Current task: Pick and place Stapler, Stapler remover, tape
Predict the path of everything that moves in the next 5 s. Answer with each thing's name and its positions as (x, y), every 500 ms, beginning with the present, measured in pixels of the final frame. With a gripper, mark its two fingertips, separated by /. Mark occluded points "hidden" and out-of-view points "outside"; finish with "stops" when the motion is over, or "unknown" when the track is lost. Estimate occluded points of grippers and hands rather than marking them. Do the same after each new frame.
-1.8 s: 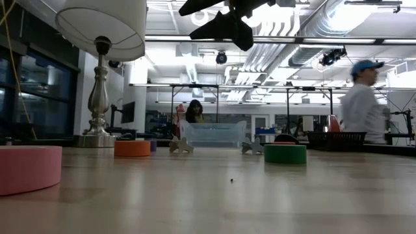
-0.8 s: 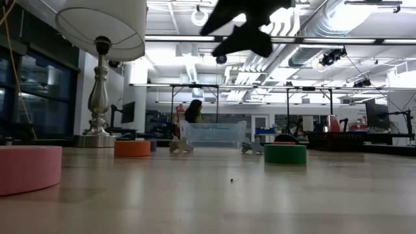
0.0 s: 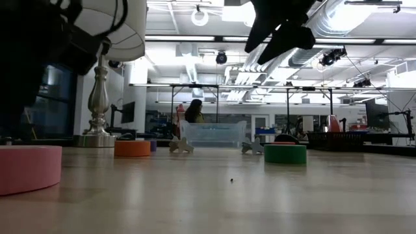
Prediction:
pink tape roll: (23, 170) (23, 170) (23, 170) (21, 167) (19, 164) (17, 161) (32, 138) (101, 97) (168, 38) hidden hidden
robot's left gripper: (9, 126)/(23, 105) (28, 128)/(35, 115) (10, 142)/(12, 130) (5, 152)/(4, 142) outside outside outside (120, 114)/(120, 114) (172, 50)/(173, 49) (203, 1)/outside outside
robot's right gripper: (248, 52)/(259, 63) (253, 54)/(264, 64) (264, 56)/(274, 65) (267, 57)/(277, 65) (266, 57)/(277, 65) (266, 57)/(277, 65) (267, 57)/(278, 66) (275, 49)/(284, 60) (286, 36)/(293, 47) outside outside

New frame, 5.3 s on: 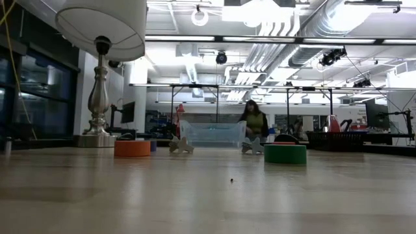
pink tape roll: hidden hidden hidden hidden hidden hidden (223, 105) (228, 107) (231, 112) (221, 140) (211, 143)
robot's left gripper: outside outside outside outside outside outside outside/(139, 1) (127, 13)/(129, 17) (126, 16)/(128, 16) (130, 18)/(131, 17) (130, 18)/(131, 17)
robot's right gripper: outside outside outside outside outside (217, 38)/(219, 40) (208, 91)/(210, 92) (220, 104)/(222, 106) (221, 106)/(225, 110) (217, 104)/(228, 112) (216, 102)/(226, 111)

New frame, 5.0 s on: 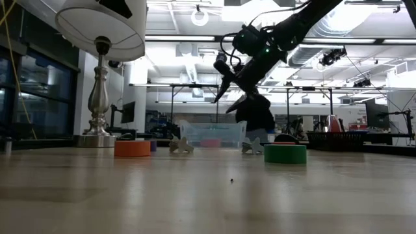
green tape roll: (285, 154) (285, 154) (285, 154) (285, 154) (285, 154) (285, 154) (285, 154) (286, 146) (227, 92) (211, 84) (227, 93)
robot's left gripper: (130, 18)/(131, 17) (128, 24)/(130, 22) (129, 24)/(132, 20) (129, 24)/(132, 19) (128, 24)/(132, 19) (126, 27)/(129, 21) (125, 27)/(128, 22) (125, 27)/(128, 22) (130, 22)/(132, 17) (134, 18)/(135, 11) (135, 18)/(137, 10)
robot's right gripper: (216, 102)/(226, 111) (236, 82)/(248, 92) (260, 76)/(268, 86) (293, 78)/(285, 92) (305, 132)/(291, 133) (290, 153)/(283, 151) (287, 165)/(285, 162) (281, 154)/(281, 154) (218, 90)/(219, 92) (200, 78)/(202, 80) (220, 90)/(222, 91)

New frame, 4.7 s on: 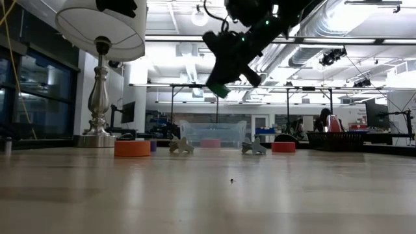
green tape roll: (218, 88) (233, 96) (230, 115) (227, 117) (225, 124) (224, 132) (223, 140) stops
robot's right gripper: (208, 84)/(209, 85) (225, 93)/(226, 94) (222, 111)/(224, 112) (219, 110)/(223, 113) (218, 110)/(227, 117) (217, 96)/(225, 107) (249, 91)/(251, 98) (270, 116)/(260, 117) (265, 142)/(254, 139) (258, 149)/(247, 147) (257, 149)/(251, 147)

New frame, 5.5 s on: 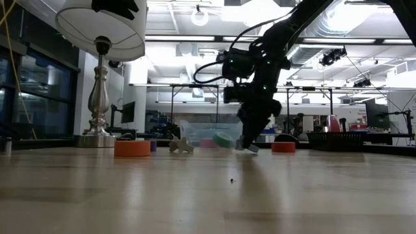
grey staple remover: (246, 144) (208, 93) hidden hidden hidden hidden hidden hidden hidden hidden hidden
robot's left gripper: (134, 19)/(138, 13) (137, 22)/(141, 15) (154, 16)/(157, 8) outside outside outside outside outside outside outside outside
robot's right gripper: (246, 146)/(245, 146) (205, 100)/(206, 105) (195, 9)/(195, 16) outside outside stops

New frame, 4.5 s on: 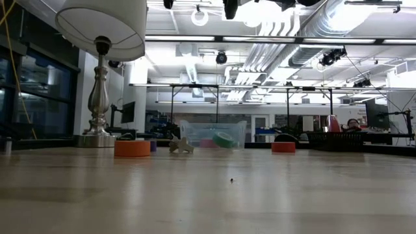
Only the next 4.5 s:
robot's left gripper: outside outside outside outside (179, 9)/(178, 3) (102, 14)/(98, 4) (33, 3)/outside outside outside outside
robot's right gripper: outside outside outside outside outside outside/(215, 7) (215, 5)/(217, 17) (222, 23)/(225, 32) (225, 30)/(229, 37) (226, 32)/(230, 40)

